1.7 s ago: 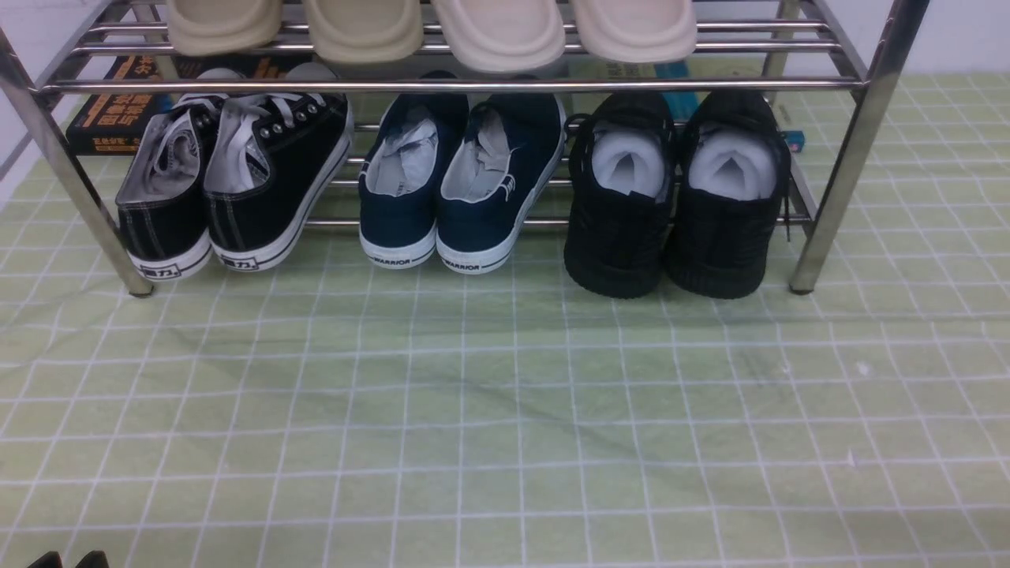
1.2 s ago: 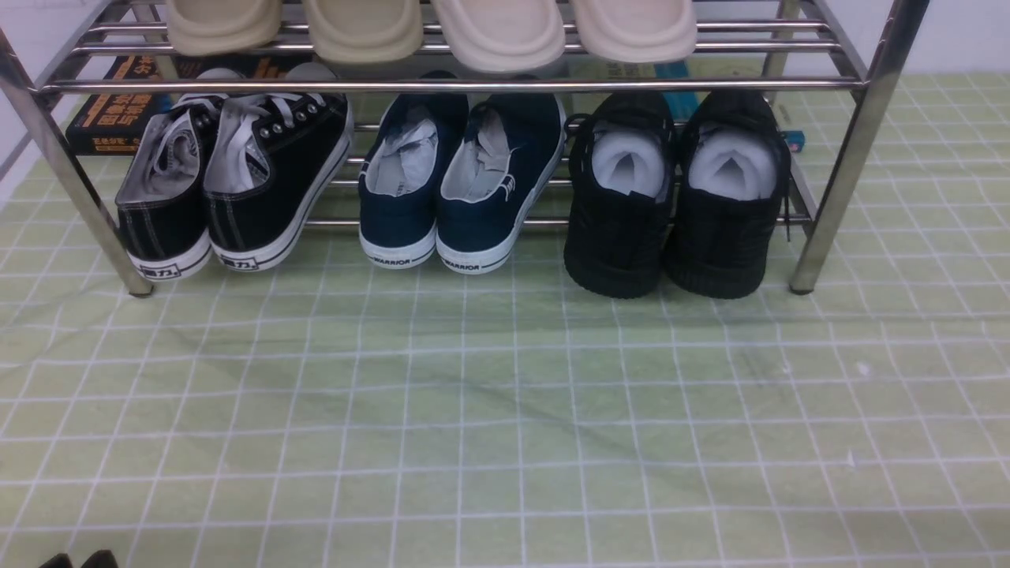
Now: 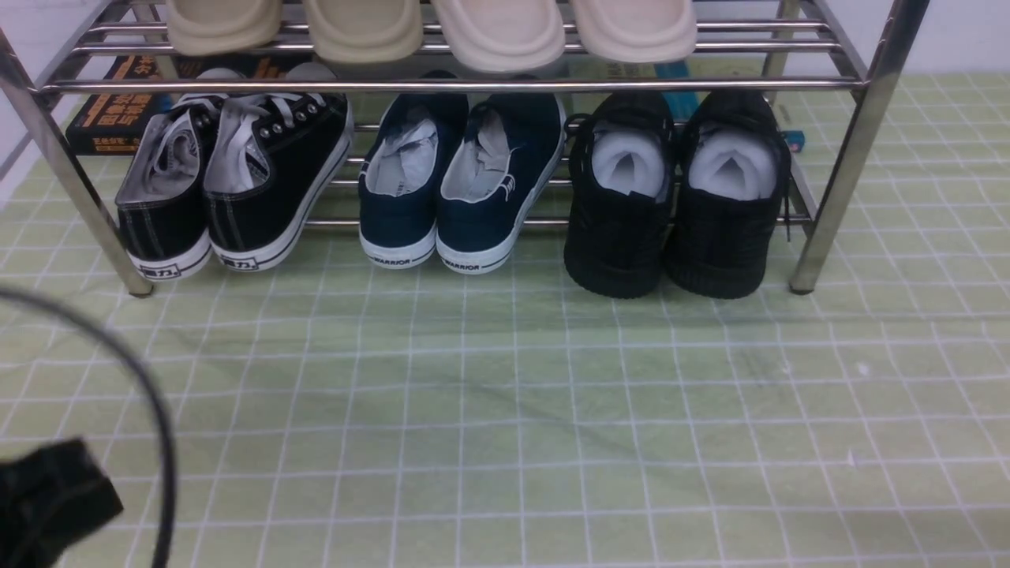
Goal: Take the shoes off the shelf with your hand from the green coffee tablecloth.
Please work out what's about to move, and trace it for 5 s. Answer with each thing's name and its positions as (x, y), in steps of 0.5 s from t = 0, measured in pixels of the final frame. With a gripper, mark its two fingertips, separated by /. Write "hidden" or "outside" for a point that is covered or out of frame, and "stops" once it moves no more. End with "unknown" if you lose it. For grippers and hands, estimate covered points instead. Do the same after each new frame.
black-and-white canvas sneaker (left foot): (178, 177) (178, 177) (178, 177) (178, 177) (178, 177) (177, 176) (163, 182) (107, 248) (88, 442) (133, 423) (178, 404)
robot's left gripper: (101, 500)/(101, 500) (50, 303)/(92, 290) (27, 182)/(67, 175) (89, 190)/(93, 189) (89, 188)/(126, 177) (105, 199)/(142, 187) (131, 210)/(132, 210) outside outside (34, 462)/(37, 460) (79, 422)/(81, 421)

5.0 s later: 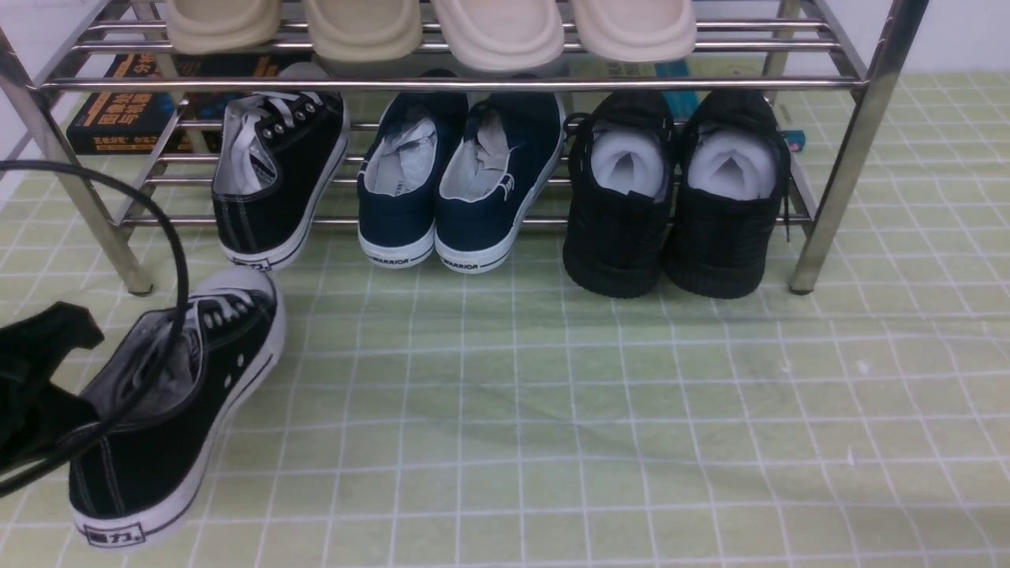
black-and-white canvas sneaker (left foot): (178, 404) (207, 467) stops
black-and-white canvas sneaker (right foot): (279, 169) (279, 169) (279, 169) (279, 169) (279, 169) (272, 180) (256, 237) (286, 356) (316, 434) (339, 461) (339, 461)
robot's left gripper: (79, 422)/(81, 421) (98, 505)/(116, 492) (30, 371)/(93, 332) (112, 198)/(171, 166) (185, 173)/(243, 157) (226, 189)/(232, 187) (171, 218)/(172, 218) (230, 401)/(231, 400) (250, 450)/(252, 449) (263, 483)/(305, 459) (137, 452)/(170, 448)

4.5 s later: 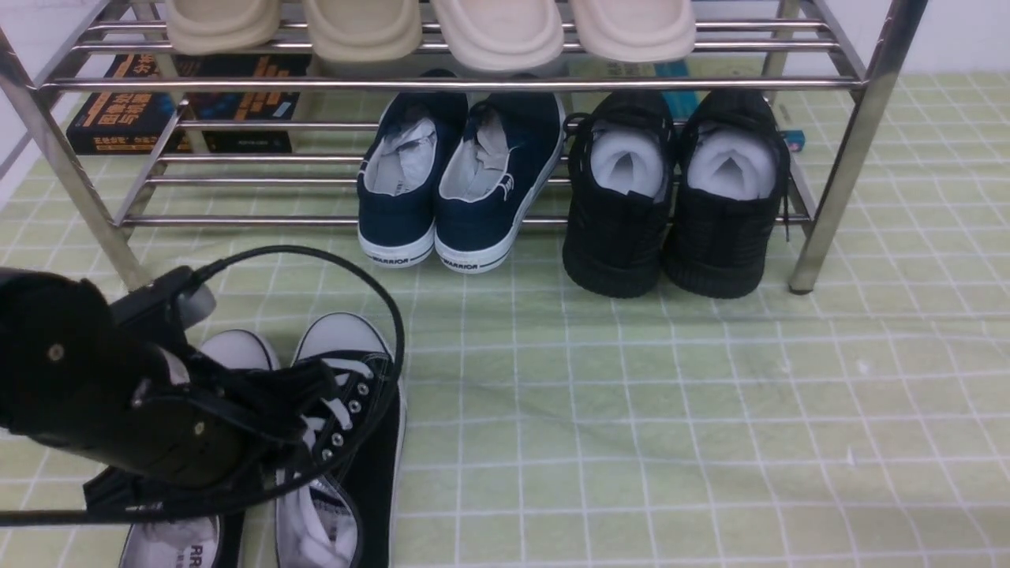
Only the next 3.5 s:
robot's left gripper: (263, 483)/(305, 459) (137, 452)/(170, 448) (81, 485)/(81, 485) (114, 514)/(114, 514) (53, 542)/(56, 542) outside stops

